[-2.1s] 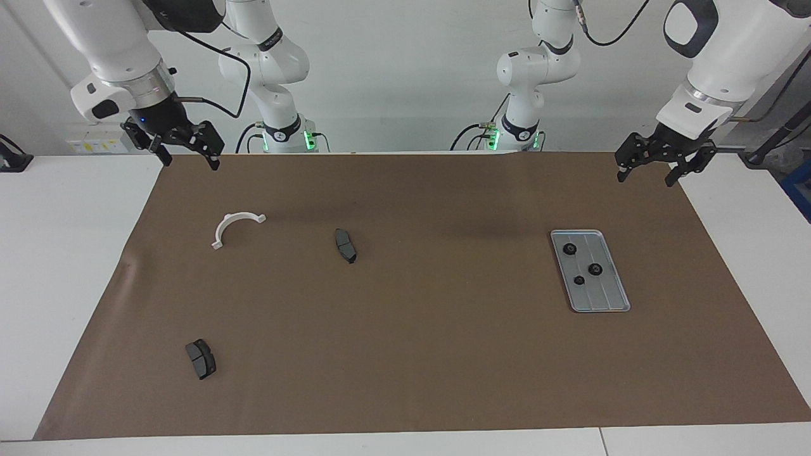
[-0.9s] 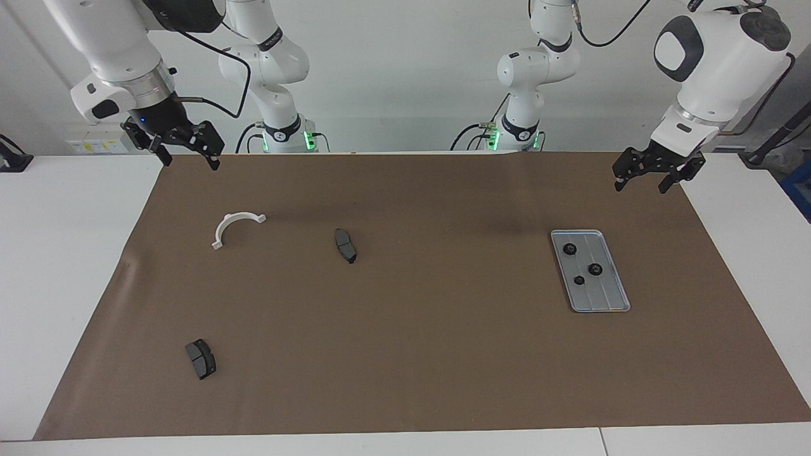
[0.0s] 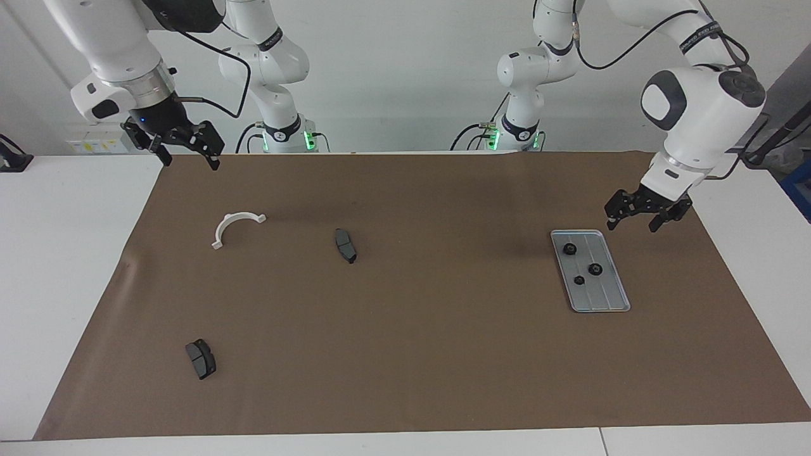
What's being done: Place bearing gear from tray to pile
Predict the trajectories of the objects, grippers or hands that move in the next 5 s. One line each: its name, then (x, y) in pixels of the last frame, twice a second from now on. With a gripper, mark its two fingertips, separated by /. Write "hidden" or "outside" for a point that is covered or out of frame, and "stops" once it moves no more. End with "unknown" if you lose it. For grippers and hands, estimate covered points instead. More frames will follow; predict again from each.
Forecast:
robot's left gripper: (591, 264)/(628, 265) (584, 280)/(618, 280) (581, 280)/(602, 281) (575, 281)/(593, 282) (570, 282)/(587, 282) (570, 282)/(586, 282) (573, 282)/(585, 282) (575, 282)/(584, 282) (575, 282)/(584, 282) (577, 282)/(585, 283) (552, 278)/(561, 278)

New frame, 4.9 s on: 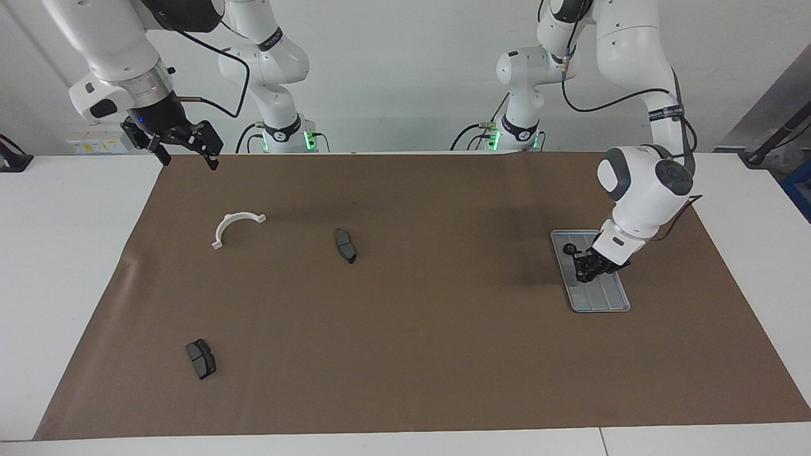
small black bearing gear: (583, 279) (509, 271) (474, 262) (435, 259) (418, 260) stops
robot's left gripper: (568, 279)/(577, 278) (496, 270)/(505, 268) (439, 255)/(447, 252) (412, 255)/(420, 252) (413, 265)/(439, 255) (503, 273)/(535, 261) (568, 273)/(603, 268) (591, 274)/(624, 271) (583, 274)/(615, 272) (584, 275)/(606, 274) (589, 276)/(602, 275)
robot's right gripper: (167, 161)/(211, 165) (173, 181)/(217, 185) (196, 211)/(238, 213) (219, 248)/(259, 249) (256, 258)/(295, 259) (308, 253)/(346, 254) (376, 248)/(411, 248) (394, 258)/(425, 257) (405, 261)/(427, 260) stops

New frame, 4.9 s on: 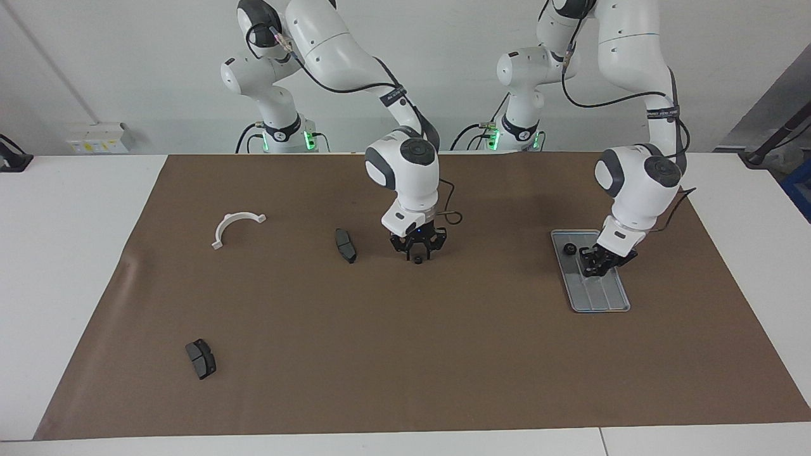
small black bearing gear: (418, 260) (418, 260) (413, 260) (400, 262) (361, 268) (296, 296) (263, 325) stops
black bearing gear: (594, 269) (593, 270) (573, 270) (528, 268) (497, 262) (448, 247) (420, 245) (418, 253) stops
robot's left gripper: (589, 276)/(602, 275) (590, 276)/(602, 275) (581, 276)/(594, 274) (511, 271)/(522, 267) (444, 252)/(456, 248) (417, 242)/(429, 239) (420, 249)/(449, 240) (494, 274)/(518, 265) (555, 271)/(579, 267) (571, 257)/(593, 256) (563, 247)/(585, 247)
robot's right gripper: (409, 258)/(427, 258) (410, 258)/(425, 258) (413, 259)/(421, 259) (379, 260)/(388, 261) (284, 283)/(294, 284) (256, 314)/(265, 315) (257, 323)/(265, 325) (244, 319)/(276, 325) (289, 289)/(328, 290) (374, 257)/(410, 256) (403, 254)/(436, 252)

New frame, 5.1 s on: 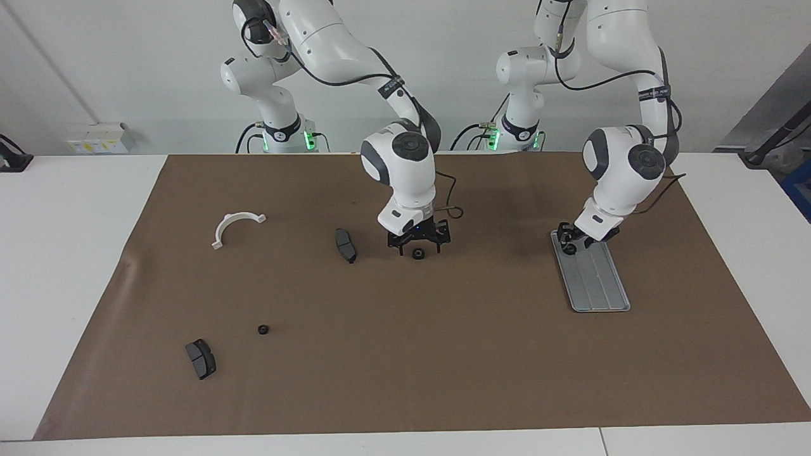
black bearing gear: (418, 253) (418, 253) (418, 253) (418, 253) (415, 254) (314, 264) (242, 283) (230, 295) (234, 303) stops
black bearing gear: (569, 248) (569, 248) (569, 248) (569, 248) (569, 248) (572, 252) (514, 244) (451, 224) (416, 224) (408, 238) (405, 251)
robot's left gripper: (562, 247)/(584, 246) (564, 249)/(586, 248) (564, 253)/(583, 251) (565, 253)/(580, 251) (567, 253)/(578, 252) (571, 257)/(583, 255) (518, 252)/(530, 248) (447, 231)/(459, 227) (408, 225)/(420, 222) (398, 248)/(409, 244) (400, 252)/(423, 244)
robot's right gripper: (403, 254)/(436, 252) (404, 252)/(435, 250) (407, 253)/(430, 251) (413, 253)/(425, 252) (396, 251)/(409, 251) (307, 263)/(321, 263) (225, 281)/(239, 279) (222, 295)/(236, 294) (227, 303)/(241, 302) (214, 303)/(250, 300) (241, 277)/(280, 276)

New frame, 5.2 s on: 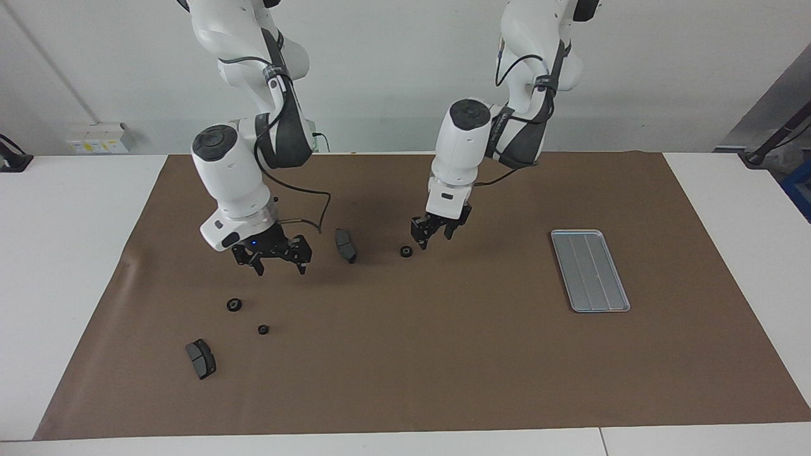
black bearing gear: (405, 251) (405, 251) (405, 251) (405, 251) (405, 251) (406, 251) (407, 251) (397, 254) (315, 267) (270, 275) (257, 284)
robot's left gripper: (422, 248)/(445, 238) (507, 215)/(533, 207) (592, 190)/(623, 186) (616, 180)/(655, 177) (617, 184)/(657, 181) (610, 186)/(651, 185) stops
robot's right gripper: (261, 272)/(299, 271) (336, 255)/(373, 251) (391, 245)/(425, 241) (392, 254)/(424, 250) (397, 250)/(424, 246) (398, 251)/(419, 248) (401, 252)/(413, 251) (391, 254)/(403, 253) (308, 265)/(322, 265) (254, 274)/(268, 273) (250, 283)/(264, 282)

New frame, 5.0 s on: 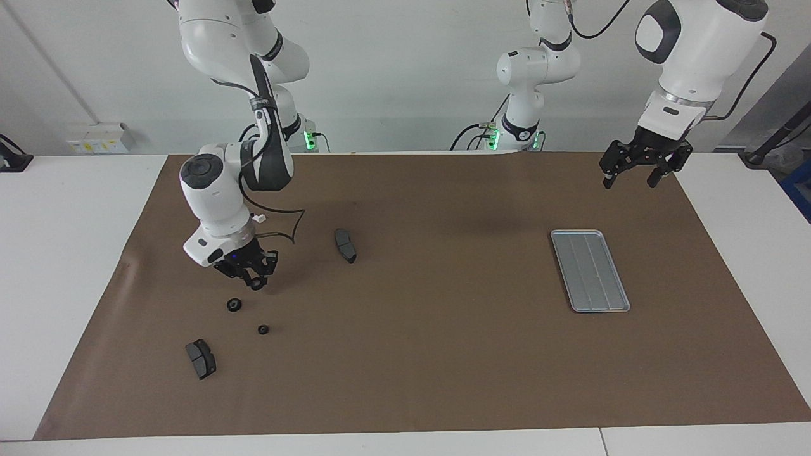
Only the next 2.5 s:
robot's right gripper: (249, 282)/(263, 281) (258, 288)/(272, 287) (243, 287)/(279, 286) (218, 264)/(258, 265) (186, 208)/(229, 210) (168, 176)/(214, 177)

